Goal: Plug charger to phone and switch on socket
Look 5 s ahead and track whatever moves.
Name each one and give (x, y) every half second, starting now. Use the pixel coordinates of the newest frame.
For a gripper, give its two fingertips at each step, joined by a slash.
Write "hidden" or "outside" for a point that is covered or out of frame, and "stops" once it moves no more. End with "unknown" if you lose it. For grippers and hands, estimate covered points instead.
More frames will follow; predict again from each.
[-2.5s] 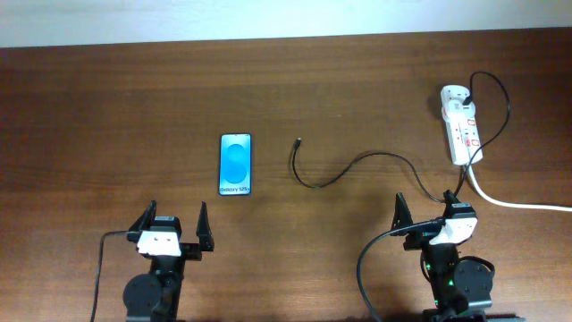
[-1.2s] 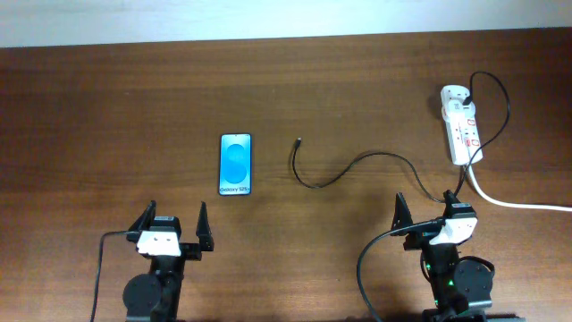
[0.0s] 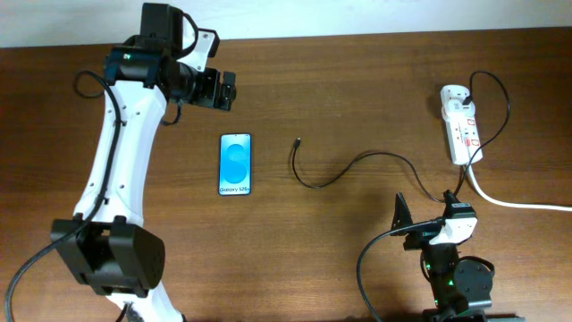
blue-screen Galaxy phone: (235, 165) (235, 165) (235, 165) (239, 164) (245, 140) (251, 117) (244, 107) (254, 96) (251, 108) (259, 122) (266, 123)
robot's left gripper: (192, 88)/(234, 96) (214, 154)/(253, 152) (215, 161)/(253, 162) (224, 164)/(257, 164) (226, 163)/(255, 163) (237, 114)/(267, 110) (231, 113)/(248, 87) (257, 111)/(263, 75) (246, 123)/(256, 91) (250, 135)/(267, 107) (263, 137)/(280, 108)
robot's right gripper: (400, 194)/(445, 192) (400, 194)/(445, 192) (400, 194)/(445, 192) (400, 194)/(445, 192) (400, 194)/(445, 192) (400, 194)/(445, 192) (394, 194)/(435, 190) (373, 172)/(410, 176) (357, 160)/(382, 169) (332, 117)/(369, 128) (276, 126)/(291, 131)

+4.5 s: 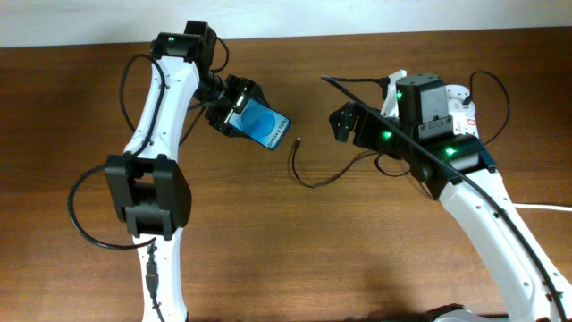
blue-screen Galaxy phone: (259, 122) (266, 123) (273, 123) (282, 132) (317, 71) (305, 64) (298, 64) (288, 65) (257, 69) (232, 78) (222, 87)
robot's left gripper: (250, 135)/(267, 107) (263, 137)/(280, 108) (272, 139)/(287, 110) (278, 129)/(285, 115) (285, 79)/(292, 61) (285, 66)/(292, 47) (291, 57)/(294, 46) (291, 52)/(292, 50) (272, 57)/(272, 56) (238, 83)/(238, 82) (227, 76)/(228, 75)
robot's right gripper: (332, 117)/(369, 128) (276, 126)/(291, 131) (277, 129)/(283, 131) (281, 134)/(281, 134) (316, 73)/(316, 73) (300, 65)/(300, 65) (288, 64)/(288, 65) (288, 60)/(288, 65) (316, 44)/(331, 76) (317, 114)/(346, 128) (293, 152)/(302, 156)

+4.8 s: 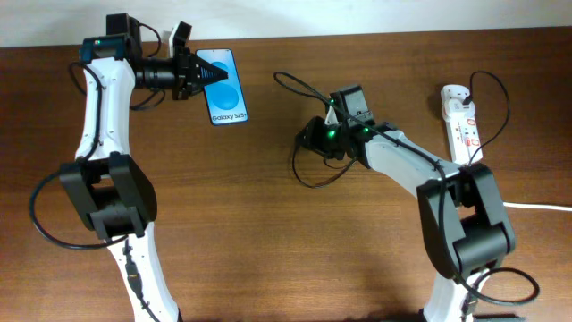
blue-screen Galaxy phone: (222, 87) (223, 88) (225, 80) (228, 76) (233, 75) (238, 75) (242, 74) (243, 75) (245, 75) stops
black charger cable: (405, 159) (405, 159) (407, 153) (403, 149) (391, 148) (379, 148) stops
robot's left gripper: (226, 76)/(227, 75) (227, 76)/(228, 76) (227, 77)/(228, 76) (247, 65)/(247, 64) (244, 64)/(244, 63) (240, 61)/(239, 60) (248, 63)/(247, 62) (247, 63)/(247, 62) (252, 63)/(251, 62) stops
robot's right gripper: (296, 139)/(306, 143) (287, 152)/(296, 156) (293, 147)/(293, 147) (304, 121)/(305, 121) (251, 143)/(251, 143) (250, 141)/(250, 141) (249, 141)/(249, 141) (253, 138)/(253, 138) (252, 136)/(252, 136) (252, 135)/(252, 135) (254, 136)/(258, 136)

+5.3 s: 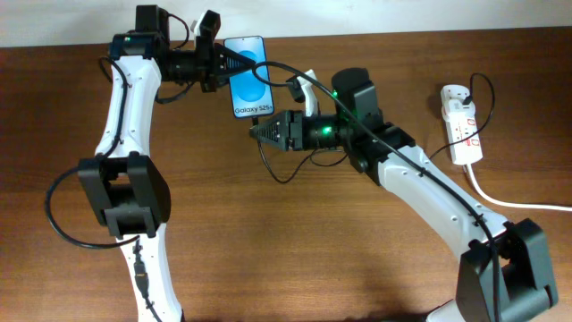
blue-screen Galaxy phone: (248, 77) (250, 104) (252, 131) (253, 141) stops
black charger cable: (376, 148) (375, 159) (373, 170) stops
robot's left gripper: (253, 65)/(254, 65) (256, 109)/(256, 109) (258, 130)/(259, 130) (253, 136)/(260, 133) (236, 141)/(250, 136) (190, 70)/(209, 68) (171, 61)/(216, 55) stops
robot's right gripper: (252, 132)/(265, 133) (322, 127)/(346, 137) (326, 133)/(352, 144) (326, 133)/(352, 144) (326, 134)/(352, 144) (374, 102)/(411, 112) (559, 123)/outside (489, 118)/(517, 139) (473, 117)/(505, 135) (472, 121)/(502, 140) (469, 121)/(498, 139)

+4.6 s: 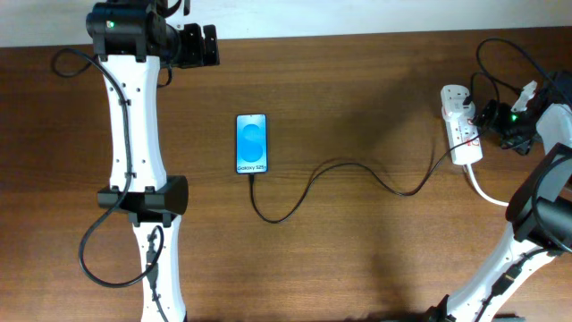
robot's left gripper: (173, 59)/(217, 53) (173, 59)/(218, 53) (173, 57)/(217, 51) (172, 57)/(217, 51) (172, 57)/(217, 51) (173, 57)/(218, 51) (173, 57)/(218, 51) (173, 57)/(218, 51) (164, 72)/(210, 66) (147, 192)/(196, 191) (141, 202)/(191, 202)
robot's right gripper: (471, 121)/(501, 140) (468, 121)/(498, 139) (498, 113)/(529, 135) (474, 59)/(527, 66) (444, 101)/(495, 104) (424, 153)/(480, 146) (418, 184)/(467, 185) (410, 192)/(457, 192) stops

